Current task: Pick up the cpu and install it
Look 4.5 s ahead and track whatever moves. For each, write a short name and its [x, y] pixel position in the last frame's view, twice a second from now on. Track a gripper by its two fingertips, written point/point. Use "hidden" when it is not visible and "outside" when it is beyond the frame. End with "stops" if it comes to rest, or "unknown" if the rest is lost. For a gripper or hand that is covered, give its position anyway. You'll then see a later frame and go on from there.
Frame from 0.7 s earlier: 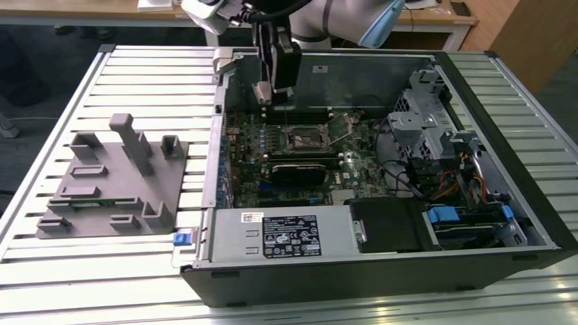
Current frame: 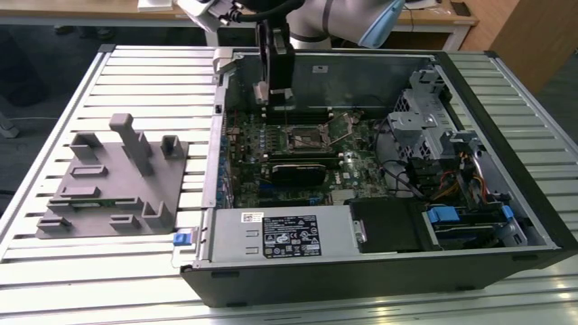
silver CPU: [274, 92] [273, 93] [272, 93] [272, 93] [274, 93] [277, 92] [282, 89] [286, 87] [290, 87] [294, 86]
gripper: [276, 110]/[272, 90] [275, 111]/[273, 91] [273, 111]/[274, 91] [272, 111]/[274, 91] [274, 112]/[275, 92] [278, 110]/[278, 90] [282, 106]/[281, 87] [290, 102]/[289, 84] [296, 101]/[295, 83] [296, 102]/[294, 84]

